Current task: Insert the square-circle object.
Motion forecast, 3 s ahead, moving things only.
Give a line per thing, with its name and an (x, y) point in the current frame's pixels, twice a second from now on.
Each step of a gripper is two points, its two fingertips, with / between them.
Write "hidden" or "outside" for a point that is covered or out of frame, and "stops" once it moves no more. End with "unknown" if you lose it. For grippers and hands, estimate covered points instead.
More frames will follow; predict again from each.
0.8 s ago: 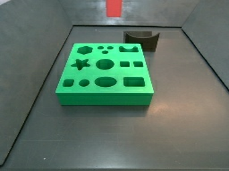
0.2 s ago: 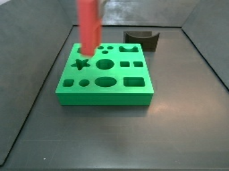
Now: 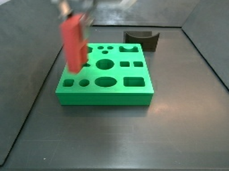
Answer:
red square-circle peg: (75, 43) (67, 50) (66, 55) (71, 59) (73, 65) (73, 67) (70, 71)
gripper: (86, 37)/(69, 33) (74, 51)/(61, 44) (73, 51)/(65, 43) (74, 60)/(72, 50) (71, 66)/(75, 55) (72, 68)/(77, 57) (71, 77)/(75, 68)

